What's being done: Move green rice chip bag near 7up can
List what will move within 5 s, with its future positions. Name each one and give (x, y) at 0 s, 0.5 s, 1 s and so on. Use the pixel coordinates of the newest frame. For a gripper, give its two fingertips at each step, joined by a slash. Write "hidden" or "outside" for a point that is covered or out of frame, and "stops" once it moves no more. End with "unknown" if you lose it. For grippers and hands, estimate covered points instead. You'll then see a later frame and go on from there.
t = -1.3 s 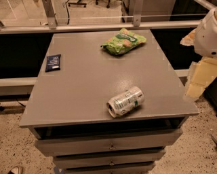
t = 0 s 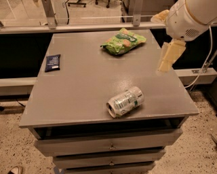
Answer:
green rice chip bag: (123, 42) (123, 42) (123, 42) (123, 42) (123, 42) (123, 42) (123, 42) (123, 40) (123, 39) (124, 38) (127, 39)
robot gripper: (160, 73)/(151, 20) (152, 72)/(146, 20) (144, 71)/(140, 20) (125, 61)/(126, 15) (114, 56)/(116, 13) (117, 58)/(115, 20) (120, 58)/(116, 25) (122, 54)/(118, 31) (122, 48)/(120, 35) (122, 42)/(120, 35) (125, 40)/(123, 35)

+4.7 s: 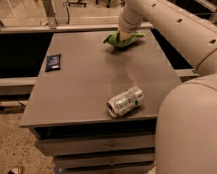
green rice chip bag: (124, 38) (129, 42) (133, 50) (140, 58) (144, 63) (147, 65) (151, 68) stops
robot gripper: (122, 40)/(121, 35) (127, 43)/(125, 38) (133, 52)/(131, 46) (141, 62)/(139, 54) (147, 68)/(144, 60) (152, 73)/(148, 64) (156, 78)/(152, 69) (162, 87)/(149, 59) (169, 95)/(146, 50) (170, 92)/(150, 45) (176, 83)/(164, 34)

